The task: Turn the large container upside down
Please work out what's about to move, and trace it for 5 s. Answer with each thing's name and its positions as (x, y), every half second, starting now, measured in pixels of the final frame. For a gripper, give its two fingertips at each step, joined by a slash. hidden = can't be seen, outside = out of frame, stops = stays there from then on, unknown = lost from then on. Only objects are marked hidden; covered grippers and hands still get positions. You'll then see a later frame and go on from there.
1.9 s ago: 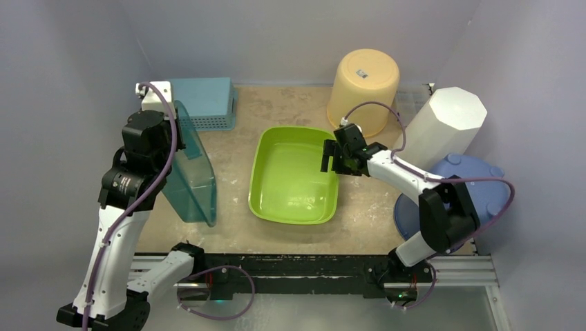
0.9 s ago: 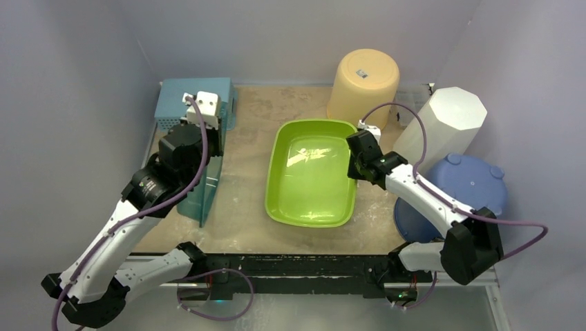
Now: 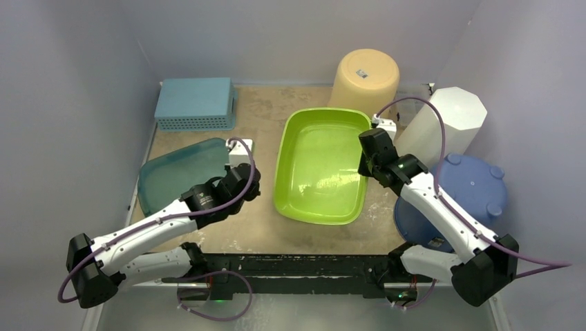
lime green plastic tub: (322, 166) (310, 177) (311, 187) stops
translucent teal tub: (192, 179) (194, 180) (194, 180) (194, 180) (195, 181) (196, 182) (198, 180) (200, 171) (200, 161) stops
robot's left gripper: (252, 176)/(255, 176) (221, 204)/(238, 192) (204, 211)/(221, 196) (183, 208)/(204, 186) (184, 176)/(213, 160) (129, 185)/(146, 159) (137, 203)/(151, 177) (148, 184)/(161, 164) (149, 161)/(162, 143) (145, 151)/(161, 133) (177, 135)/(197, 122)
robot's right gripper: (364, 165)/(365, 165) (347, 167)/(349, 167) (344, 179)/(358, 178) (289, 148)/(310, 144) (260, 158)/(279, 154) (248, 152)/(266, 149) (234, 154)/(253, 151) (227, 171)/(244, 166) (228, 173)/(244, 168) (233, 167)/(251, 159) (320, 141)/(345, 143)

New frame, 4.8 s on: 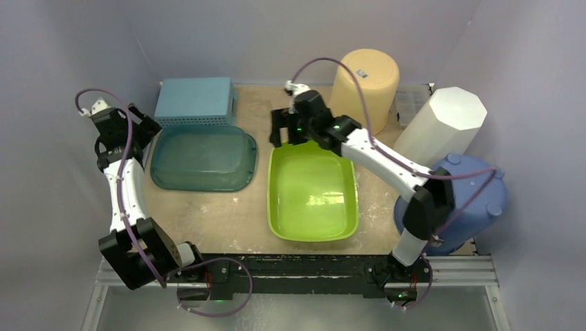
lime green plastic tub: (312, 189) (312, 189) (312, 189) (310, 189) (306, 188) (303, 185) (310, 169) (324, 155) (335, 150) (341, 152) (334, 181)
robot's left gripper: (139, 142)/(158, 123) (222, 148)/(243, 142) (264, 182)/(285, 181) (267, 193)/(279, 192) (269, 195)/(271, 195) (266, 197)/(268, 197) (272, 190)/(287, 188) (255, 179)/(278, 176) (230, 178)/(257, 171) (223, 180)/(250, 171) (226, 174)/(253, 164)
robot's right gripper: (272, 138)/(296, 133) (341, 159)/(364, 162) (345, 179)/(358, 181) (344, 180)/(350, 181) (335, 178)/(345, 180) (335, 171)/(336, 171) (343, 149)/(344, 149) (355, 137)/(357, 137) (351, 129)/(353, 128) (346, 131)/(347, 129) (331, 153)/(332, 152)

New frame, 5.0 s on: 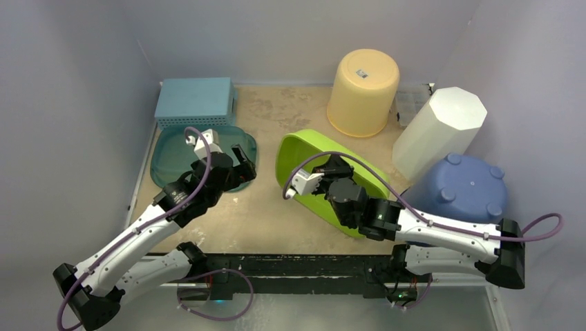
lime green plastic tub: (333, 183) (325, 194) (323, 197) (327, 190) (338, 158) (312, 180) (308, 187) (310, 189) (341, 158) (322, 175) (327, 191)
robot's left gripper: (226, 174)/(253, 164) (223, 174)/(249, 163) (222, 174)/(248, 162) (217, 175)/(243, 162) (215, 176)/(241, 163) (215, 178)/(242, 164) (216, 177)/(242, 163) (216, 178)/(242, 164) (213, 176)/(239, 162) (209, 175)/(236, 161) (206, 173)/(232, 158)
robot's right gripper: (331, 154)/(331, 153) (318, 175)/(319, 173) (316, 181)/(317, 179) (327, 162)/(327, 161) (336, 129)/(336, 128) (302, 170)/(302, 168) (293, 183)/(294, 181) (304, 170)/(305, 169) (335, 135)/(335, 134) (296, 180)/(297, 179) (287, 208)/(287, 207)

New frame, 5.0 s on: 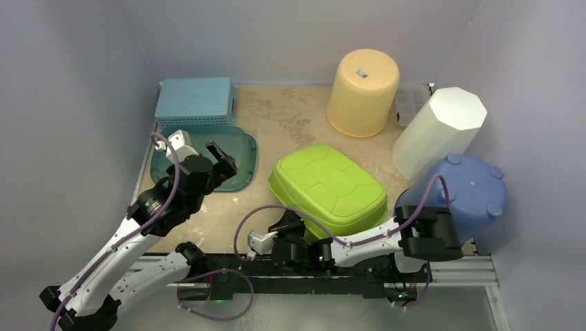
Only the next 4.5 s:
lime green plastic tub: (328, 192) (324, 205) (321, 215) (321, 215) (321, 215) (315, 204) (308, 191) stops
robot's left gripper: (206, 173)/(233, 158) (211, 173)/(238, 160) (215, 174)/(242, 161) (256, 200)/(279, 193) (274, 207)/(293, 201) (277, 186)/(297, 182) (270, 171)/(294, 168) (253, 157)/(281, 153) (208, 139)/(240, 130) (187, 129)/(219, 117)
robot's right gripper: (287, 209)/(287, 208) (274, 214)/(276, 210) (279, 197)/(292, 183) (334, 160)/(361, 161) (330, 186)/(354, 189) (326, 174)/(348, 179) (320, 169)/(342, 172) (329, 145)/(354, 145) (338, 117)/(366, 116) (344, 105)/(374, 106)

